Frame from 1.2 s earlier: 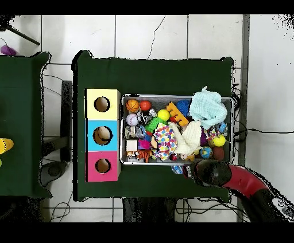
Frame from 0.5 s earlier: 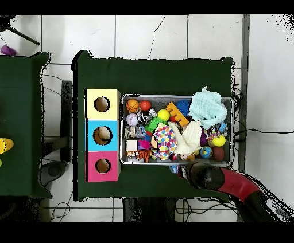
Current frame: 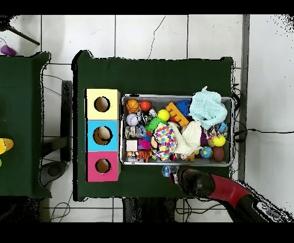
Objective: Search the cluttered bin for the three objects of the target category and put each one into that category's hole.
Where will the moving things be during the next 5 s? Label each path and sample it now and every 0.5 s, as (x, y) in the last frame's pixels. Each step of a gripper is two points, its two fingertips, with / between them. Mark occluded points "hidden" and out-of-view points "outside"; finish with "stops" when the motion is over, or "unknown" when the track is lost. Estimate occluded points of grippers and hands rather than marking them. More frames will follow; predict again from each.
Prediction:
gripper: (176, 173)/(176, 173) (165, 185)/(165, 185) (157, 190)/(157, 190) (155, 191)/(155, 191) (157, 187)/(157, 187) (165, 177)/(165, 177) (171, 174)/(171, 174) (178, 171)/(178, 171) (185, 167)/(185, 167) (190, 167)/(190, 167) (195, 167)/(195, 167)

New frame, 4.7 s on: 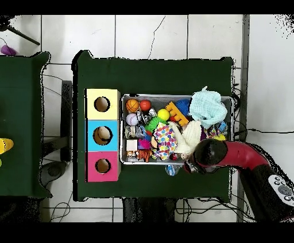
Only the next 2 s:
gripper: (192, 167)/(192, 167) (196, 166)/(196, 166) (202, 140)/(202, 140) (204, 129)/(204, 129) (205, 140)/(205, 140)

